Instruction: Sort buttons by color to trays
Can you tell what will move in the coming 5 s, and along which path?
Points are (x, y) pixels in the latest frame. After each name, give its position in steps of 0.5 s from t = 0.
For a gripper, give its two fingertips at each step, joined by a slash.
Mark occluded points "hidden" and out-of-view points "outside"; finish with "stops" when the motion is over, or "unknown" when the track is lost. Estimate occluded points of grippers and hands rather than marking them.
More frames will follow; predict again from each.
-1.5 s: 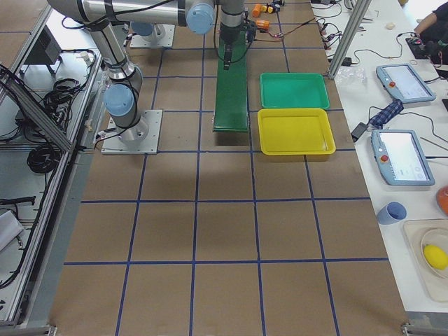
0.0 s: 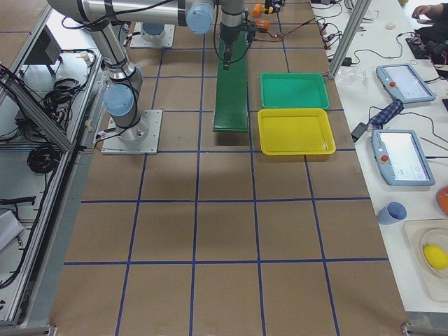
orange cylinder: (262, 24) (262, 24) (262, 24) (262, 25) (255, 21) (248, 16) (242, 12) hidden hidden hidden hidden
robot's left gripper: (269, 11)/(266, 18) (271, 17)/(268, 23) (269, 19)/(267, 25) (266, 22)/(263, 28) (262, 21)/(260, 26) (259, 21)/(258, 24) (252, 12)/(247, 14) (235, 20)/(228, 21) (230, 31)/(222, 32) (237, 23)/(224, 27) (249, 1)/(239, 5)

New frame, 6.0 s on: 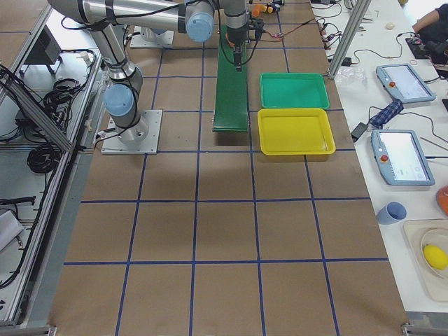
orange cylinder: (231, 42) hidden hidden (232, 48) (232, 49) (232, 51) (232, 52) (232, 54) (232, 56) (232, 58) (232, 59)
robot's left gripper: (257, 2)/(249, 6) (248, 7)/(245, 12) (244, 11)/(242, 14) (241, 7)/(240, 9) (233, 20)/(233, 22) (232, 31)/(232, 35) (241, 15)/(240, 21) outside/(249, 3) (261, 4)/(250, 7) (260, 11)/(250, 12) (258, 13)/(252, 13)
robot's right gripper: (239, 58)/(238, 72) (231, 61)/(229, 74) stops

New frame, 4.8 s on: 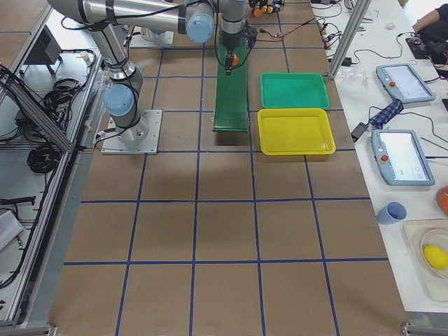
orange cylinder: (232, 59) (232, 61) (232, 63) (232, 65) (232, 66) (232, 68) (232, 70) (232, 72) (232, 75) (232, 77) (232, 79)
robot's left gripper: (259, 13)/(252, 14) (252, 11)/(246, 11) (241, 18)/(233, 17) (235, 27)/(228, 27) (244, 13)/(230, 16) outside outside/(264, 1) (263, 0)/(264, 7) (262, 5)/(264, 12) (263, 7)/(264, 11) (258, 6)/(258, 8)

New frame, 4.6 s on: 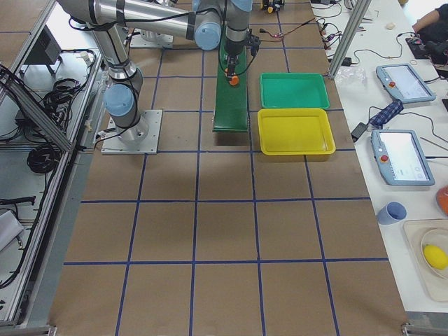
orange cylinder: (232, 78) (232, 80) (232, 81) (231, 83) (231, 85) (232, 88) (231, 89) (231, 92) (231, 94) (231, 97) (231, 99)
green push button: (230, 62) (230, 63) (230, 65) (230, 66) (230, 68) (230, 70) (230, 72) (230, 74) (230, 77) (230, 78) (230, 81)
robot's left gripper: (263, 7)/(264, 10) (255, 7)/(256, 9) (237, 16)/(238, 18) (229, 28)/(229, 31) (232, 20)/(233, 27) (261, 0)/(263, 7) (272, 2)/(275, 8) (271, 6)/(274, 13) (270, 10)/(273, 14) (260, 12)/(261, 14) (237, 19)/(238, 21)
robot's right gripper: (231, 67)/(229, 80) (231, 67)/(229, 80) (231, 67)/(230, 80) (231, 66)/(230, 80) (231, 67)/(230, 80) (233, 67)/(232, 81) (234, 67)/(232, 81) (233, 67)/(232, 81) (234, 67)/(231, 81) (234, 69)/(231, 82) (240, 70)/(238, 84)

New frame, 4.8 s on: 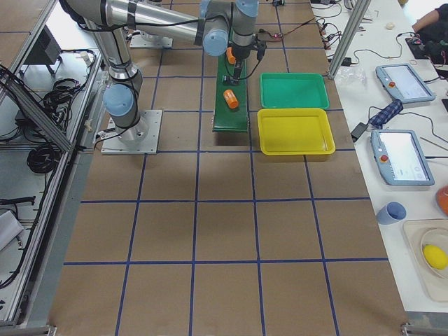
orange cylinder: (231, 99) (231, 101) (231, 104) (231, 106) (231, 109) (231, 112) (231, 115) (230, 118) (230, 121) (230, 124) (233, 135)
orange cylinder: (231, 56) (231, 59) (232, 61) (232, 63) (232, 65) (232, 67) (231, 69) (231, 71) (231, 73) (231, 75) (231, 78)
green push button: (230, 80) (230, 82) (230, 85) (232, 86) (233, 87) (235, 88) (249, 81) (261, 81) (267, 87) (274, 94) (275, 96)
robot's left gripper: (244, 16)/(244, 18) (229, 26)/(229, 28) (230, 27)/(230, 31) outside/(248, 3) outside outside/(274, 3) (272, 4)/(274, 6) (267, 5)/(268, 7) (245, 13)/(246, 16) (231, 25)/(231, 28) (229, 27)/(229, 31)
robot's right gripper: (239, 70)/(236, 83) (239, 70)/(238, 83) (236, 71)/(236, 84) (234, 76)/(233, 89) (233, 83)/(232, 94) (234, 87)/(234, 93) (248, 78)/(248, 83) (273, 77)/(273, 83) (280, 87)/(280, 92) (278, 91)/(278, 97) (279, 86)/(280, 98)

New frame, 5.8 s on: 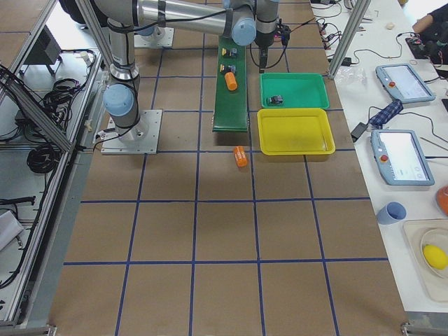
orange cylinder: (230, 81) (231, 84) (231, 86) (231, 89) (231, 91) (231, 93) (231, 96) (230, 98) (230, 101) (230, 103) (230, 105)
yellow push button: (228, 69) (228, 71) (228, 74) (228, 76) (228, 78) (228, 80) (228, 82) (228, 83) (234, 88) (257, 99) (274, 107)
yellow push button: (230, 52) (230, 55) (230, 57) (230, 59) (230, 61) (230, 63) (229, 65) (229, 67) (229, 69) (229, 71) (229, 73)
robot's left gripper: (232, 1)/(233, 9) outside outside outside outside outside stops
robot's right gripper: (262, 59)/(262, 72) (255, 53)/(255, 67) (252, 57)/(252, 70) (251, 61)/(251, 74) (246, 67)/(245, 80) (242, 70)/(241, 82) (238, 77)/(237, 87) (237, 81)/(236, 89) (239, 81)/(239, 86) (265, 82)/(265, 87) (288, 117)/(288, 121)

